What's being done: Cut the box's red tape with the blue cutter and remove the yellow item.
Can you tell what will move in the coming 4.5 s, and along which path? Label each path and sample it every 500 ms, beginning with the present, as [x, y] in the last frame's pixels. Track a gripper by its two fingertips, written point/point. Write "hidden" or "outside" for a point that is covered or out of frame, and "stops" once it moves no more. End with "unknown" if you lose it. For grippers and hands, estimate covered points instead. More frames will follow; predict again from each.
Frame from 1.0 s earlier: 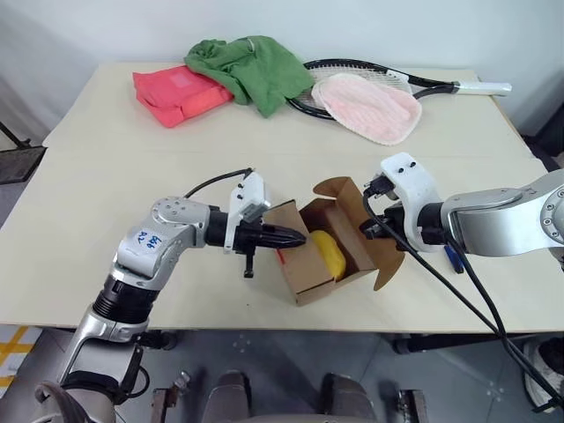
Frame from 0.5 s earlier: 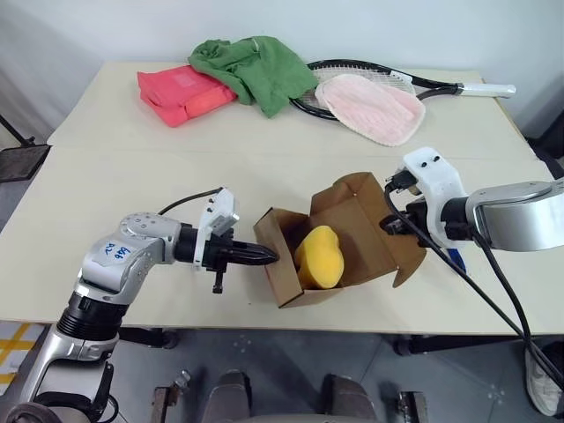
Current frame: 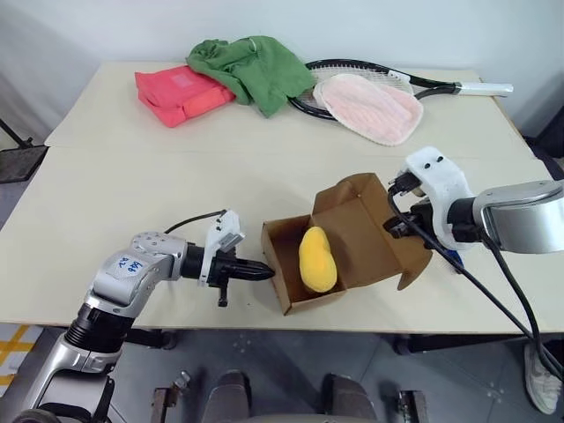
brown cardboard box with red tape: [342, 244] [339, 244] [352, 234] [348, 234] [358, 234] [358, 234] [373, 227] [360, 225] [368, 226] [363, 226]
yellow plush toy: [317, 259] [302, 253] [300, 254] [297, 254] [305, 254] [306, 255] [330, 239] [226, 189] [164, 235] [159, 242]
left gripper: [274, 271]/[274, 274] [279, 263]/[279, 267] [249, 246]/[259, 271] [143, 256]/[158, 286] [235, 219]/[243, 260] [298, 236]/[292, 268] [321, 226]/[322, 239] [210, 185]/[216, 192] [150, 232]/[164, 242] [82, 278]/[103, 295]
right gripper: [383, 226]/[390, 233] [381, 233]/[381, 242] [414, 175]/[378, 196] [412, 212]/[399, 265] [395, 207]/[385, 269] [411, 214]/[392, 275] [417, 208]/[393, 266] [371, 207]/[354, 268] [337, 221]/[329, 278] [361, 227]/[355, 283]

